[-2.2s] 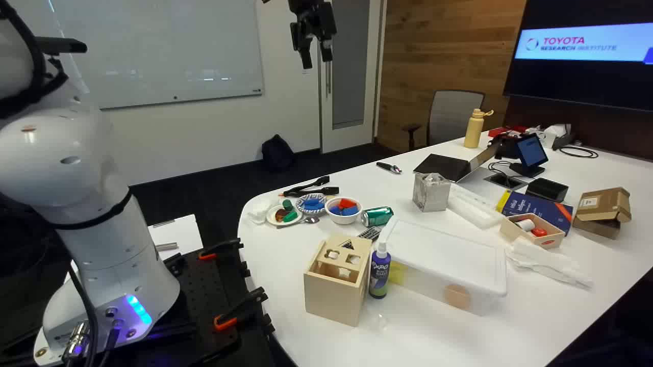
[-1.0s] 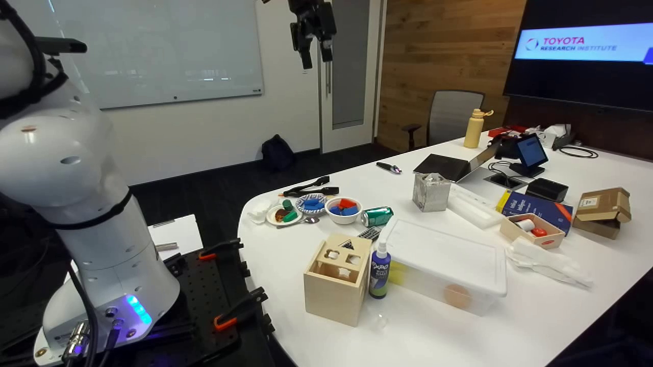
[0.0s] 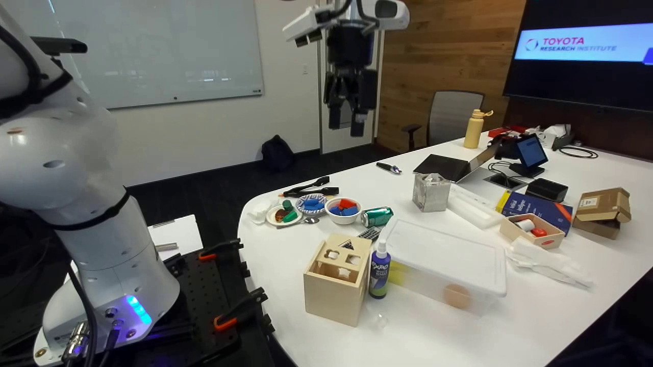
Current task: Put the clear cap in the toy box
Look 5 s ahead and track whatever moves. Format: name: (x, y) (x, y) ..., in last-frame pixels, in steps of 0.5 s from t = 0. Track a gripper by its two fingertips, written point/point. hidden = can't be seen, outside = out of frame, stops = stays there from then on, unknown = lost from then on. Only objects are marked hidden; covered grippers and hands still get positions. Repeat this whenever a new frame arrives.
gripper: (357, 135)/(335, 128) (362, 208)/(342, 192) (364, 205)/(343, 190) (369, 244)/(351, 227) (383, 285)/(365, 263) (393, 316)/(377, 290) (398, 329)/(384, 302) (396, 331)/(383, 306) (393, 335)/(380, 310) (389, 336)/(382, 321) (387, 333)/(383, 325)

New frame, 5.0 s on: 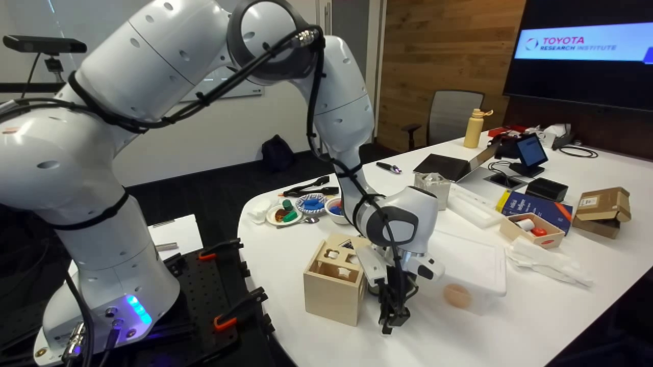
clear plastic cap: (384, 324) (399, 301) (401, 247) (393, 227) (385, 232) (378, 236) (380, 237) (381, 238) stops
gripper: (387, 333)/(383, 325) (404, 311)/(400, 304) (406, 247)/(402, 242) (395, 230)/(390, 225) (382, 233)/(378, 229) (380, 238)/(375, 233) (382, 239)/(377, 235) (383, 239)/(378, 234) (385, 239)/(380, 234) stops

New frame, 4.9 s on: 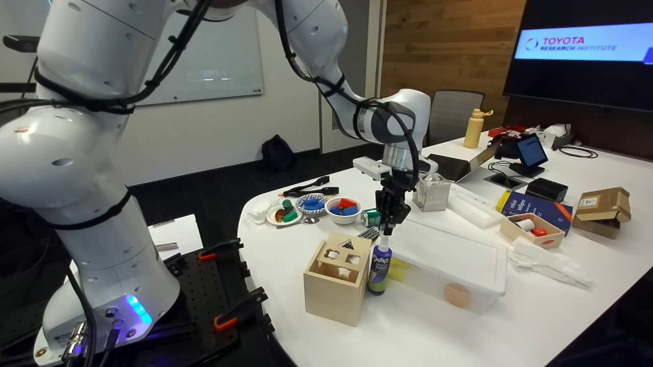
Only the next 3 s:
gripper: (388, 235)/(383, 230) (388, 234)/(383, 230) (385, 232)/(381, 228) (385, 234)/(380, 230) (383, 240)/(378, 236) (387, 246)/(381, 240) (397, 245)/(382, 230)

